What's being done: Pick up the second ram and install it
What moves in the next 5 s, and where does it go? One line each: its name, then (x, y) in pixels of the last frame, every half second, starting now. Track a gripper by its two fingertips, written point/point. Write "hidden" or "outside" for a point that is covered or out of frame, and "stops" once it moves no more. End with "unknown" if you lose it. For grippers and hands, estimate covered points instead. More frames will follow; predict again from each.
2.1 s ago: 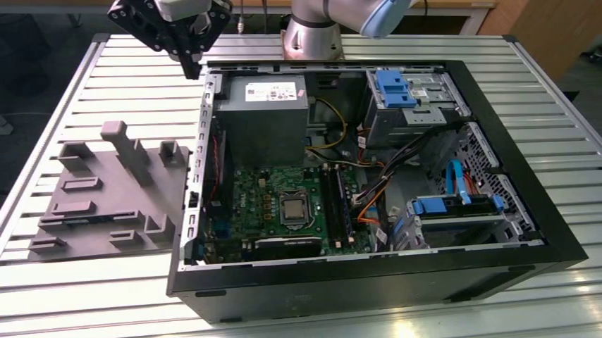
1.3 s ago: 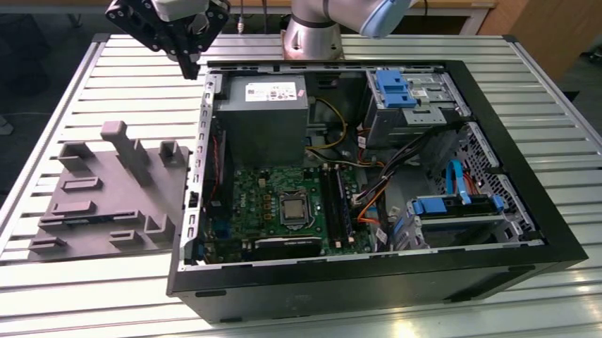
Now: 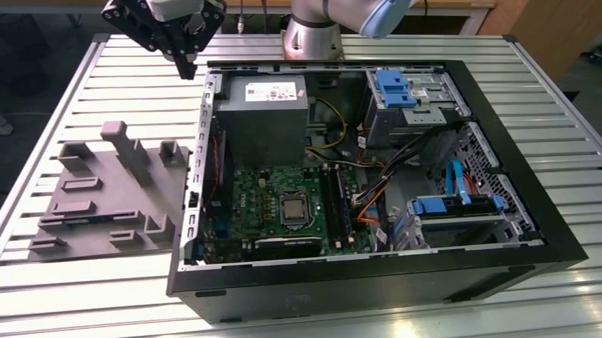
gripper: (192, 80)/(191, 80) (190, 80)/(190, 80) (189, 81)/(188, 81) (187, 81)/(187, 81) (186, 81)/(185, 81) (184, 81)/(184, 81) (183, 81)/(182, 81) (182, 81)/(181, 81) stops

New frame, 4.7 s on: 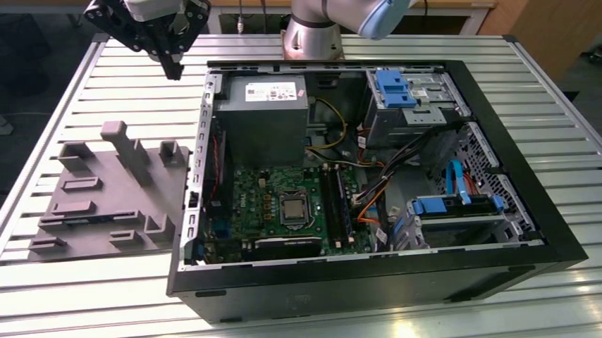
gripper: (178, 81)/(178, 81) (177, 81)/(176, 81) (175, 81)/(175, 81) (174, 81)/(174, 81) (173, 81)/(172, 81) (171, 81)/(171, 81) (170, 81)/(170, 81) (169, 81)/(168, 81) stops

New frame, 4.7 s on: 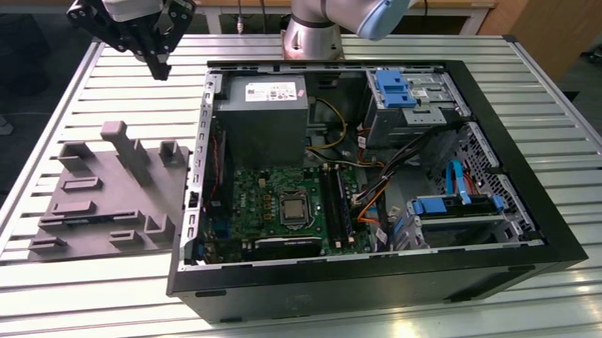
gripper: (166, 81)/(165, 81) (164, 81)/(164, 81) (163, 81)/(162, 81) (161, 81)/(161, 81) (160, 82)/(160, 82) (158, 82)/(158, 82) (157, 82)/(156, 82) (155, 82)/(155, 82) (153, 83)/(153, 83) stops

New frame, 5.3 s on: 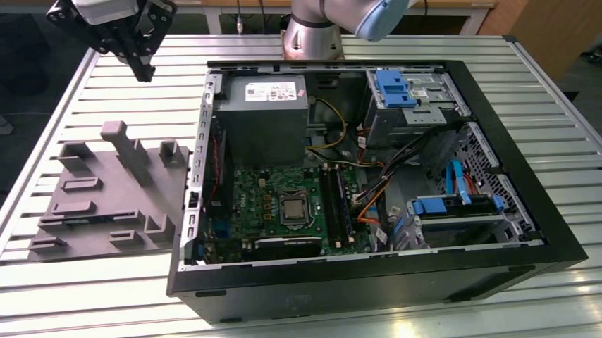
gripper: (149, 83)/(149, 83) (148, 83)/(148, 83) (146, 83)/(146, 83) (145, 83)/(145, 83) (143, 83)/(143, 83) (142, 83)/(141, 83) (140, 83)/(139, 83) (138, 83)/(137, 83) (135, 83)/(135, 83) stops

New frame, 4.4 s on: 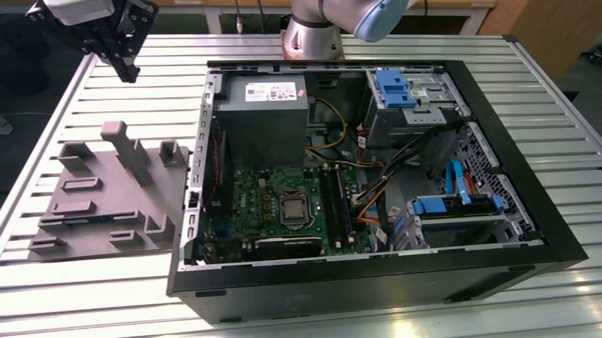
gripper: (134, 84)/(134, 84) (132, 84)/(131, 84) (130, 84)/(129, 84) (128, 84)/(128, 84) (126, 84)/(126, 84) (124, 85)/(124, 85) (122, 85)/(121, 85) (120, 85)/(119, 85) (118, 85)/(118, 85) stops

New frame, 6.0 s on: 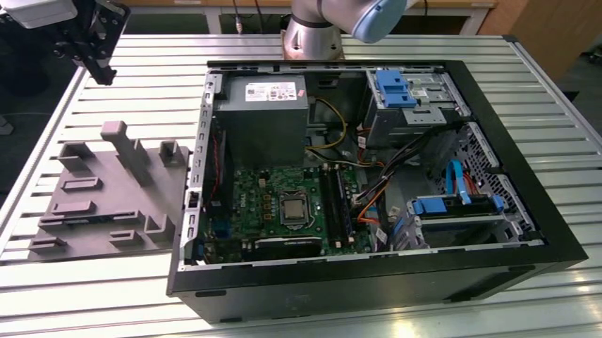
gripper: (110, 86)/(110, 86) (109, 86)/(108, 86) (107, 86)/(106, 86) (105, 86)/(105, 86) (104, 87)/(103, 87) (102, 87)/(102, 87) (101, 87)/(100, 87) (100, 88)/(99, 88) (99, 90)/(99, 90) stops

